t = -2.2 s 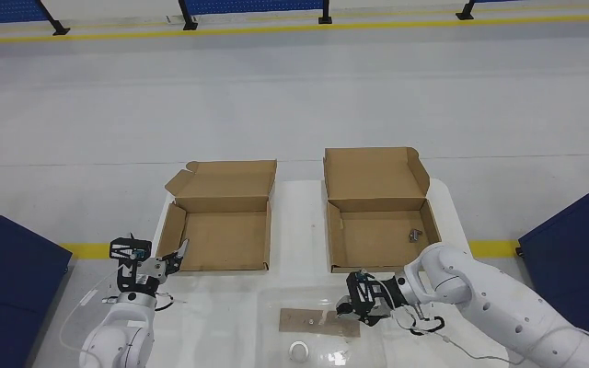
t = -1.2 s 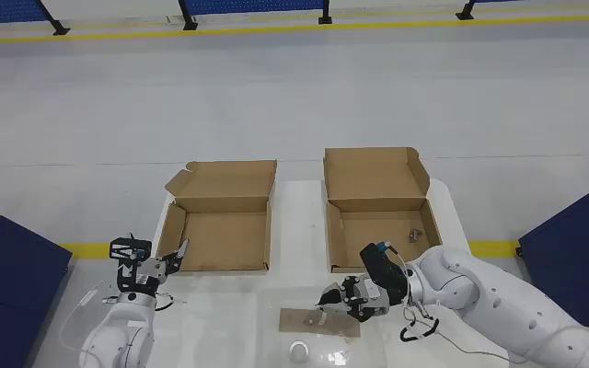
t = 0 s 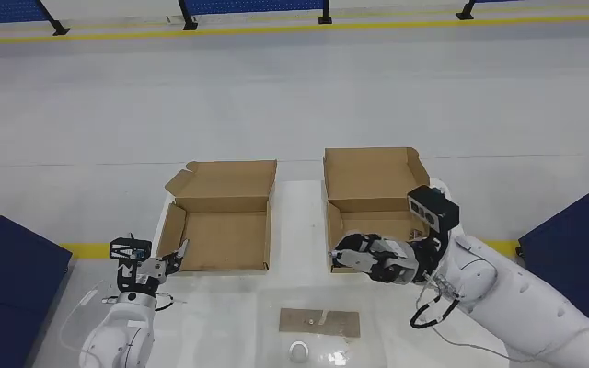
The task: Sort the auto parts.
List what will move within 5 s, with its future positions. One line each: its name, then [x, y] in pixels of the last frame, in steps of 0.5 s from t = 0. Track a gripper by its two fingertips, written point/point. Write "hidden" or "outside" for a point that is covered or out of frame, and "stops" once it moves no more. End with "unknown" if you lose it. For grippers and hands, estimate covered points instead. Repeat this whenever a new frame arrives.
small silver bolt: [331, 253] [354, 257] [376, 260] [399, 264] [451, 265] [479, 263] [492, 260] [504, 257] [438, 271] [456, 270] [455, 259]
right gripper: [333, 257]/[334, 250] [357, 260]/[353, 254] [380, 263]/[373, 258] [404, 267]/[392, 261] [459, 268]/[443, 261] [488, 267]/[470, 260] [500, 264]/[481, 257] [512, 261]/[493, 254] [446, 275]/[429, 268] [465, 273]/[447, 266] [462, 263]/[447, 256]

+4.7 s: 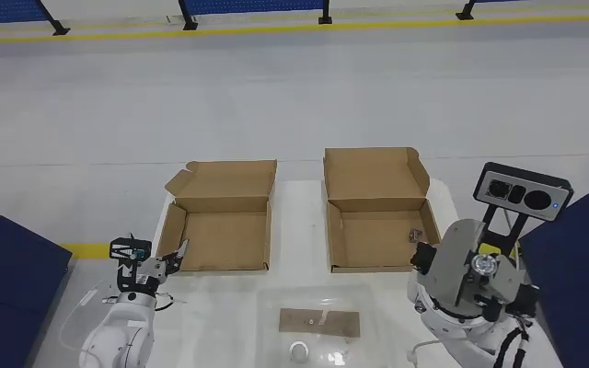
small silver bolt: [484, 265] [436, 255] [393, 248] [369, 248] [358, 247] [378, 234] [386, 227] [387, 221] [381, 213] [374, 216] [368, 225]
right gripper: [492, 269]/[474, 261] [442, 259]/[429, 253] [397, 251]/[390, 246] [371, 251]/[369, 246] [360, 249]/[361, 244] [377, 237]/[380, 231] [384, 229]/[387, 224] [385, 224]/[388, 219] [379, 215]/[383, 211] [372, 218]/[376, 214] [366, 227]/[370, 224]

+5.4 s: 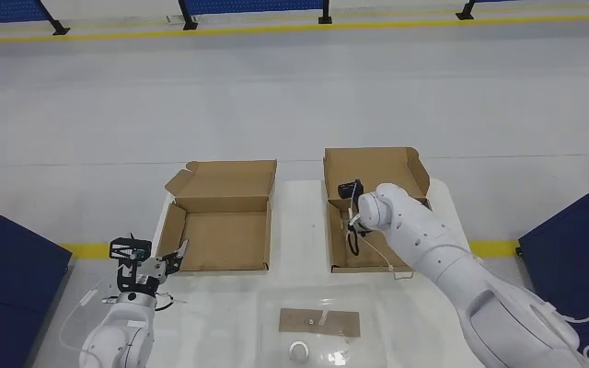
right gripper: [362, 236]/[365, 232] [361, 239]/[364, 236] [348, 241]/[376, 228] [334, 233]/[373, 216] [329, 236]/[368, 212] [329, 246]/[362, 214] [327, 277]/[349, 239] [325, 308]/[337, 265] [324, 327]/[329, 280] [318, 339]/[321, 292] [314, 346]/[316, 299]

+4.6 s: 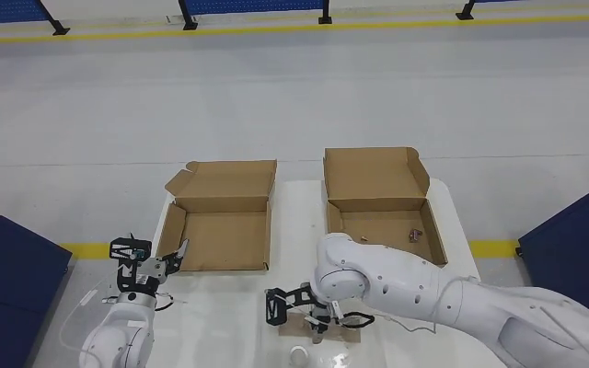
clear plastic tray: [320, 335] [320, 340] [320, 341] [320, 341] [320, 341] [320, 338] [319, 332] [318, 325] stops
white ring: [298, 356] [300, 362] [300, 363] [300, 363] [300, 363] [298, 360] [297, 354] [296, 346] stops
right gripper: [317, 342]/[319, 295] [313, 347]/[316, 300] [313, 342]/[317, 296] [329, 366]/[331, 320] [323, 366]/[327, 321] [319, 357]/[322, 311] [317, 348]/[319, 303] [315, 339]/[318, 296] [314, 341]/[317, 298] [312, 332]/[314, 305] [310, 322]/[312, 310]

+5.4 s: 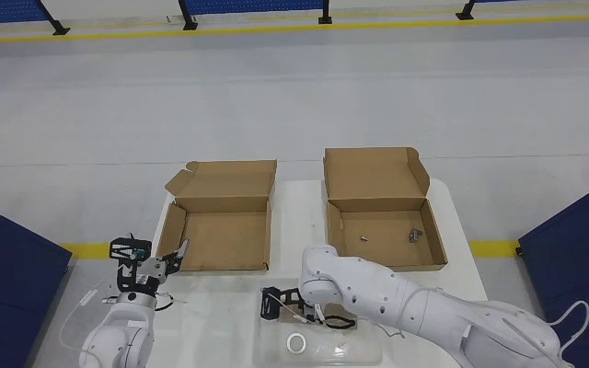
small silver bolt: hidden hidden hidden [317, 290] [320, 276] [335, 267] [358, 261] [381, 255] [403, 242] [423, 223] [416, 223]
right gripper: [309, 317]/[310, 312] [306, 315]/[307, 310] [309, 307]/[309, 302] [318, 292]/[318, 286] [322, 279]/[322, 273] [338, 269]/[336, 265] [362, 261]/[357, 261] [385, 254]/[377, 257] [407, 240]/[398, 245] [427, 221]/[418, 227] [420, 221]/[411, 227]

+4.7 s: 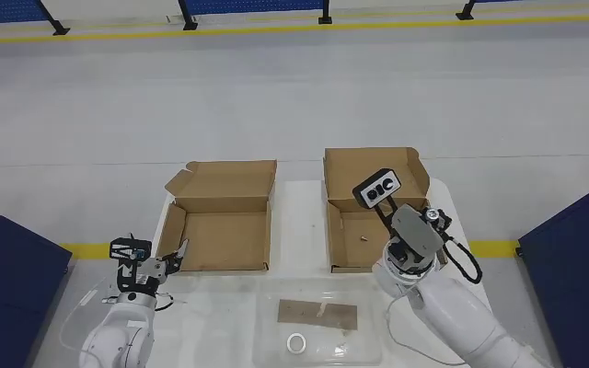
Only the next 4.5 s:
small silver bolt: [432, 215] [406, 229] [397, 236] [414, 236] [400, 235] [373, 252] [361, 242] [357, 234] [355, 230] hidden
right gripper: [435, 213]/[426, 220] [410, 226]/[401, 233] [402, 233]/[392, 240] [418, 233]/[409, 239] [404, 233]/[395, 239] [376, 250]/[374, 256] [365, 240]/[365, 245] [360, 232]/[360, 236] [366, 221]/[368, 225] [379, 211]/[383, 213]

